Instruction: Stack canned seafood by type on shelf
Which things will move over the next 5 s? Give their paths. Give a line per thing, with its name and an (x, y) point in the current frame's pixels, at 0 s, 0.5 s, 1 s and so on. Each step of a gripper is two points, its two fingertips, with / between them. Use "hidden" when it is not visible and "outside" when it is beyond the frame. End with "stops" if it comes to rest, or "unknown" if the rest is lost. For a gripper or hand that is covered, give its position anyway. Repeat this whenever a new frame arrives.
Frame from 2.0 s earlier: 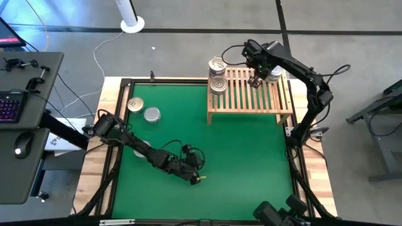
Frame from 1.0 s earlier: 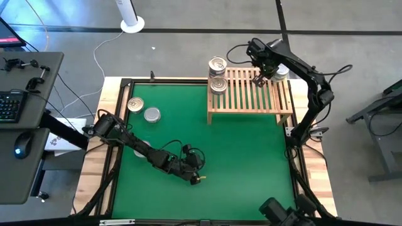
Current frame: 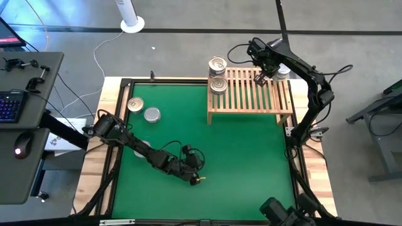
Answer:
silver seafood can: (142, 149) (142, 149) (142, 149) (143, 149) hidden hidden hidden (164, 150) (169, 148) (173, 146) (175, 144)
robot's left gripper: (205, 163)/(205, 163) (205, 162)/(205, 162) (205, 163)/(205, 163) (200, 164)/(200, 164) (153, 150)/(153, 150) (151, 152)/(151, 152) (163, 155)/(163, 155) (154, 144)/(155, 146) (157, 142)/(161, 154) (163, 144)/(169, 155) (172, 139)/(179, 147)
robot's right gripper: (271, 74)/(271, 74) (255, 67)/(255, 67) (232, 97)/(232, 97) (217, 128)/(217, 126) (207, 169)/(204, 160) (212, 179)/(209, 170) (221, 172)/(220, 162) stops

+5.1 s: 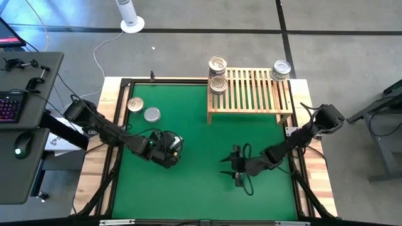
silver seafood can: (175, 144) (190, 154) (190, 153) (191, 158) (189, 163) (189, 163) (186, 164) (166, 173) (165, 172) (170, 171) (182, 169)
robot's left gripper: (173, 140)/(178, 147) (187, 153)/(189, 156) (187, 152)/(188, 154) (190, 157)/(190, 158) (189, 159)/(189, 161) (189, 158)/(189, 160) (189, 158)/(189, 159) (189, 152)/(189, 157) (159, 162)/(161, 171) (156, 171)/(157, 180) (177, 168)/(178, 176)
robot's right gripper: (220, 172)/(220, 162) (220, 173)/(219, 163) (208, 169)/(207, 154) (197, 165)/(198, 149) (192, 168)/(191, 153) (192, 169)/(189, 154) (193, 173)/(190, 158) (195, 169)/(193, 157) (194, 174)/(192, 161) (192, 173)/(191, 160) (191, 177)/(189, 160)

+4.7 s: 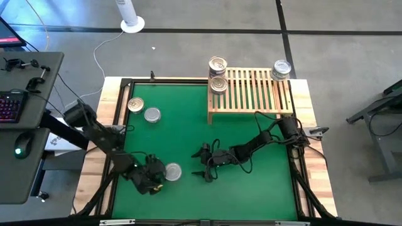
silver seafood can: (172, 171) (188, 167) (188, 167) (193, 165) (209, 157) (234, 128) (255, 93) (258, 83) (258, 83) (260, 84) (274, 88)
robot's left gripper: (164, 171)/(166, 179) (180, 166)/(181, 174) (183, 164)/(184, 171) (177, 164)/(179, 170) (177, 162)/(179, 169) (182, 159)/(183, 166) (183, 159)/(185, 166) stops
robot's right gripper: (191, 173)/(191, 158) (191, 177)/(190, 161) (190, 177)/(189, 161) (194, 176)/(193, 162) (208, 170)/(208, 155) (236, 135)/(244, 123) (263, 102)/(274, 98) (257, 95)/(268, 88) (258, 81)/(263, 77) (259, 84)/(259, 84) (277, 90)/(277, 90)

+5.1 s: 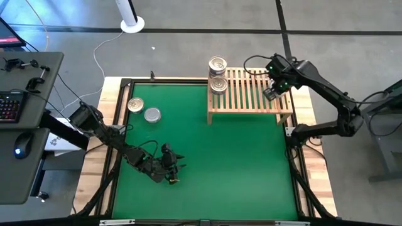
silver seafood can: (152, 115) (152, 115) (152, 115) (152, 115) (152, 115) (152, 115) (152, 115) (160, 118) (178, 137) hidden hidden
robot's left gripper: (185, 158)/(187, 165) (185, 158)/(187, 165) (185, 158)/(187, 165) (187, 155)/(189, 162) (191, 150)/(193, 156) (170, 124)/(175, 129) (147, 109)/(152, 112) (153, 112)/(154, 113) (177, 132)/(177, 133) (207, 154)/(207, 154) (193, 152)/(193, 153)
robot's right gripper: (278, 89)/(278, 89) (281, 87)/(281, 87) (279, 87)/(284, 84) (251, 96)/(255, 91) (231, 143)/(232, 137) (219, 157)/(220, 151) (211, 162)/(212, 156) (213, 167)/(214, 161) (233, 166)/(235, 159) (240, 168)/(242, 162) (236, 162)/(240, 154)

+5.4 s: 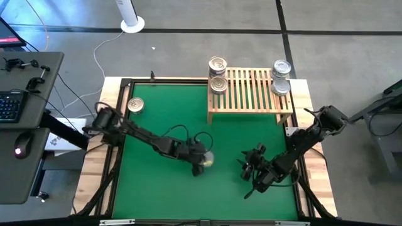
silver seafood can: (205, 159) (214, 164) (214, 164) (214, 164) (214, 164) (215, 163) (215, 162) (215, 163) (215, 165) (212, 168) (212, 169)
robot's left gripper: (202, 158)/(202, 158) (218, 163)/(218, 164) (198, 156)/(198, 157) (201, 166)/(201, 166) (209, 166)/(209, 167) (210, 164)/(210, 164) (208, 163)/(208, 163) (206, 162)/(206, 162) (208, 162)/(208, 162) (208, 160)/(208, 160) (205, 159)/(205, 159)
robot's right gripper: (236, 159)/(240, 152) (236, 167)/(242, 155) (233, 167)/(235, 152) (221, 176)/(221, 161) (216, 172)/(218, 157) (215, 174)/(215, 158) (217, 171)/(218, 157) (219, 174)/(219, 160) (219, 175)/(217, 159) (212, 176)/(211, 160) (212, 177)/(212, 162)

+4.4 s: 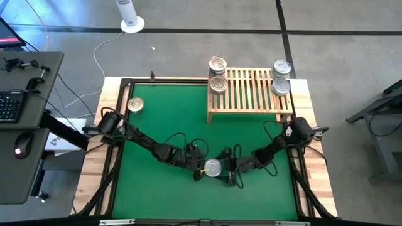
silver seafood can: (212, 168) (212, 169) (217, 166) (238, 139) (262, 110) (282, 89) (285, 84) stops
robot's left gripper: (208, 161)/(208, 161) (208, 159)/(208, 159) (195, 153)/(195, 153) (195, 152)/(195, 152) (201, 151)/(201, 151) (205, 152)/(205, 152) (204, 155)/(204, 155) stops
robot's right gripper: (213, 176)/(212, 159) (211, 176)/(210, 161) (217, 177)/(217, 162) (232, 154)/(237, 139) (268, 102)/(282, 95) (280, 88)/(297, 86) (280, 86)/(296, 85) (277, 88)/(292, 86) (274, 90)/(291, 87) (277, 90)/(294, 86) (280, 92)/(297, 88)

